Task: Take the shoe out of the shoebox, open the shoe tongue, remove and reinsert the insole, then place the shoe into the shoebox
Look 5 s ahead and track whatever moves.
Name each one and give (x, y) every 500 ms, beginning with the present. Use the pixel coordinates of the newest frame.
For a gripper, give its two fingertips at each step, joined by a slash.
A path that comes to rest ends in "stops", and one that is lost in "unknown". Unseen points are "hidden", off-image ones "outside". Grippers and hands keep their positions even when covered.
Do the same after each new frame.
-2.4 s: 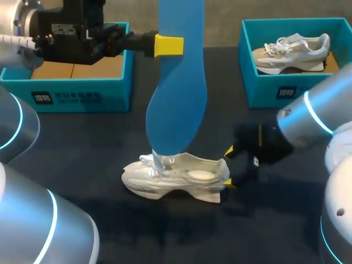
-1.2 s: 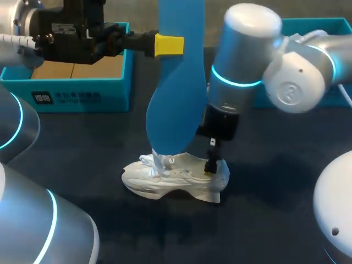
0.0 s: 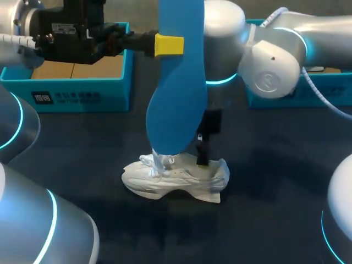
white sneaker: (177, 178) (177, 178) (177, 178) (177, 178) (177, 174) (178, 168) (179, 164) (179, 162) (181, 164) (184, 166) (187, 167)
robot's right gripper: (203, 166)/(206, 142) (195, 168)/(198, 144) (193, 175)/(196, 151) (192, 171)/(194, 161) (194, 165)/(194, 164) (196, 158)/(196, 157) (197, 157)/(198, 156) (201, 156)/(201, 155) (201, 163)/(202, 162) (202, 163)/(203, 163) (200, 174)/(200, 173)

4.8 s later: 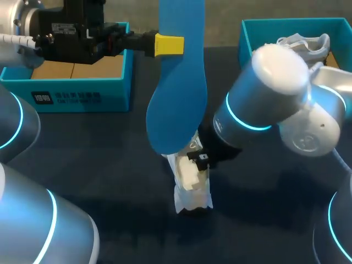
robot's right gripper: (200, 171)/(201, 171) (200, 174)/(201, 174) (198, 172)/(199, 172) (200, 170)/(201, 170) (200, 171)/(201, 171) (200, 172)/(201, 172) (184, 167)/(206, 167) (191, 155)/(216, 161) (207, 136)/(226, 147) (216, 134)/(233, 146) (227, 97)/(236, 116)

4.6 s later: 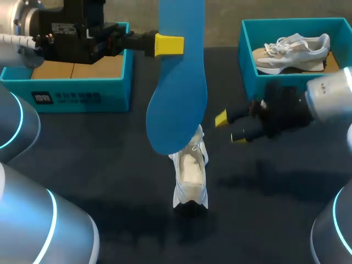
blue and black insole: (178, 67) (178, 67) (176, 61) (170, 47) (163, 32) (165, 40) (168, 53) (167, 67) (166, 81) (166, 90) (162, 97)
robot's left gripper: (183, 45)/(182, 46) (183, 45)/(182, 46) (183, 45)/(182, 45) (166, 18)/(166, 20) (167, 22)/(166, 24) (169, 37)/(169, 40) (172, 54)/(171, 56) (169, 75)/(169, 77) (165, 87)/(165, 89) (164, 102)/(164, 103) (161, 109)/(160, 110)
robot's right gripper: (216, 125)/(231, 139) (230, 97)/(236, 116) (230, 92)/(234, 115) (232, 94)/(235, 117) stops

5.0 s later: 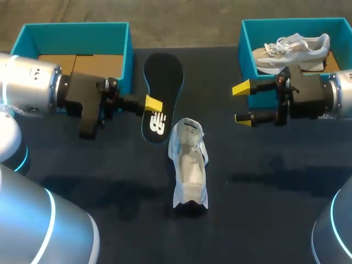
blue and black insole: (162, 97) (166, 102) (175, 99) (179, 98) (178, 97) (177, 100) (176, 103) stops
robot's left gripper: (161, 109)/(160, 110) (164, 115)/(164, 116) (176, 110)/(175, 110) (177, 109)/(177, 110) (177, 110)/(177, 110) (177, 112)/(177, 113) stops
robot's right gripper: (232, 94)/(235, 117) (232, 94)/(235, 117) (232, 94)/(235, 117) (231, 91)/(234, 114) (213, 86)/(216, 109) (201, 82)/(204, 104) (191, 84)/(195, 106) (182, 88)/(186, 104) (178, 90)/(182, 103) (177, 90)/(179, 99) (177, 94)/(178, 99)

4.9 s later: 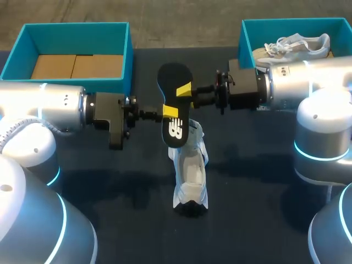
blue and black insole: (175, 104) (175, 102) (175, 101) (175, 103) (175, 106) (175, 110) stops
robot's left gripper: (177, 114)/(177, 115) (177, 114)/(177, 115) (177, 114)/(177, 115) (168, 111)/(165, 122) (138, 105)/(130, 124) (127, 97)/(114, 116) (129, 59)/(110, 81) (139, 47)/(113, 66) (173, 51)/(138, 62) (184, 52)/(146, 56) (198, 51)/(160, 51)
robot's right gripper: (177, 94)/(178, 99) (178, 94)/(179, 98) (178, 96)/(178, 97) (179, 99)/(179, 99) (179, 109)/(179, 109) stops

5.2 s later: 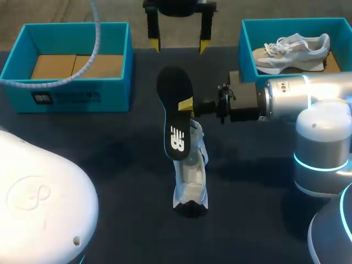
robot's left gripper: (198, 51)/(160, 50) (176, 53)/(140, 58) (156, 61)/(125, 74) (147, 64)/(127, 85) (143, 80)/(134, 103) (135, 81)/(139, 106) (148, 86)/(149, 111) (161, 90)/(162, 108) (167, 91)/(167, 102) (172, 91)/(171, 98) (174, 94)/(174, 98)

